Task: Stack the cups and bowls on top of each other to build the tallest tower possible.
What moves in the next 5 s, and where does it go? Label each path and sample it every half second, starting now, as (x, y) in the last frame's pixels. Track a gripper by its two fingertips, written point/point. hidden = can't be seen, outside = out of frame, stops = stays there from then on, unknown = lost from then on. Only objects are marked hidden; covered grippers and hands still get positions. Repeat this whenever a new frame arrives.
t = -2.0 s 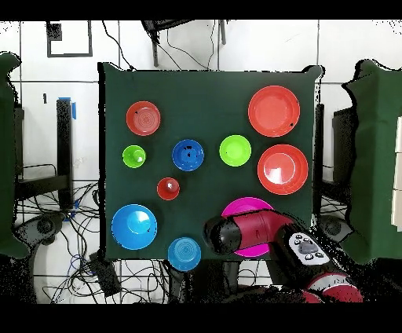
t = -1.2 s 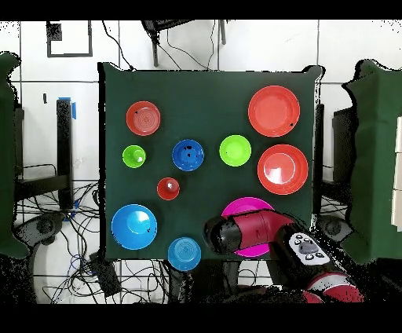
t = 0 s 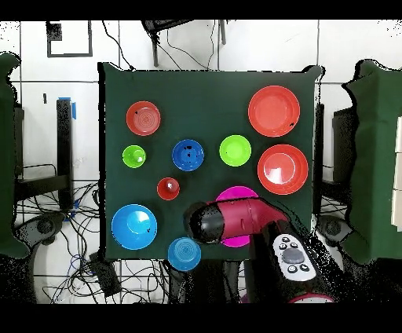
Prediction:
large magenta bowl: (239, 216) (233, 210) (231, 208) (231, 209) (230, 209) (229, 209) (227, 210) (227, 209) (233, 210) stops
gripper: (212, 216)/(212, 216) (206, 213)/(206, 213) (206, 213)/(206, 213) (206, 213)/(206, 213) (206, 215)/(206, 215) (206, 215)/(206, 215) (200, 215)/(213, 215) (201, 215)/(213, 215) (208, 215)/(208, 215) stops

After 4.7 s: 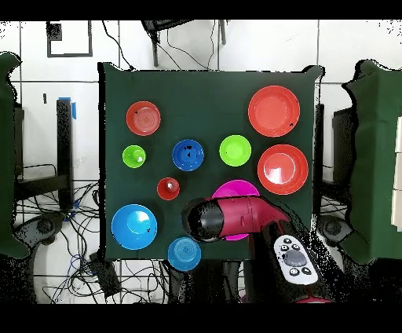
large magenta bowl: (236, 210) (236, 209) (230, 208) (227, 207) (227, 208) (224, 210) (220, 212) stops
gripper: (210, 215)/(210, 215) (209, 214)/(209, 214) (200, 211)/(209, 211) (206, 216)/(208, 216) (206, 217)/(206, 217) (203, 217)/(204, 217) (198, 217)/(209, 216) (198, 217)/(210, 217) (199, 214)/(211, 214) (182, 213)/(194, 212) (177, 217)/(189, 216)

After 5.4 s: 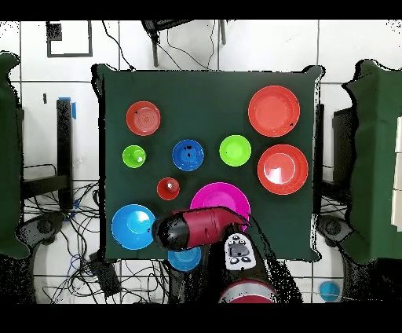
large magenta bowl: (220, 212) (220, 212) (220, 212) (220, 212) (220, 213) (218, 218) (226, 219) (231, 219) stops
gripper: (184, 221)/(196, 220) (189, 224)/(201, 224) (189, 224)/(201, 224) (188, 223)/(200, 223) (190, 224)/(201, 224) (193, 226)/(204, 226) (202, 223)/(205, 224) (205, 221)/(207, 221) stops

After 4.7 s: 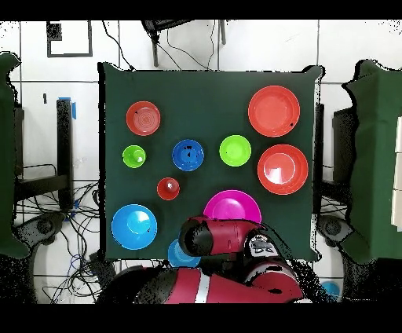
large magenta bowl: (232, 219) (235, 220) (233, 219) (228, 217) (224, 213) (220, 212) (215, 210) (208, 200) (202, 190) (199, 185) (203, 186)
gripper: (206, 220)/(208, 221) (209, 220)/(210, 220) (208, 225)/(208, 225) (203, 223)/(203, 223) (199, 220)/(199, 220) (196, 219)/(196, 219) (190, 217)/(190, 217) (183, 208)/(183, 208) (175, 197)/(175, 197) (172, 192)/(172, 192) (175, 191)/(175, 191)

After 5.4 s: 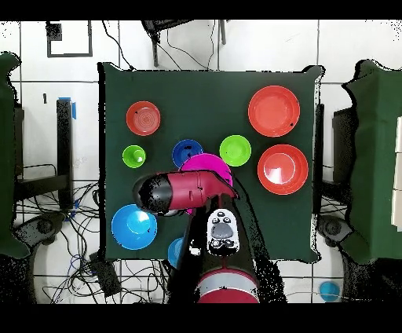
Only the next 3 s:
large magenta bowl: (205, 185) (207, 189) (210, 184) (209, 184) (209, 178) (207, 176) (203, 174)
dark blue cup: (188, 155) (188, 155) (187, 151) (187, 150) (185, 148) stops
gripper: (178, 190)/(178, 190) (179, 190)/(179, 190) (184, 183)/(184, 183) (182, 183)/(182, 183) (182, 180)/(182, 180) (179, 178)/(179, 178) (173, 180)/(173, 180)

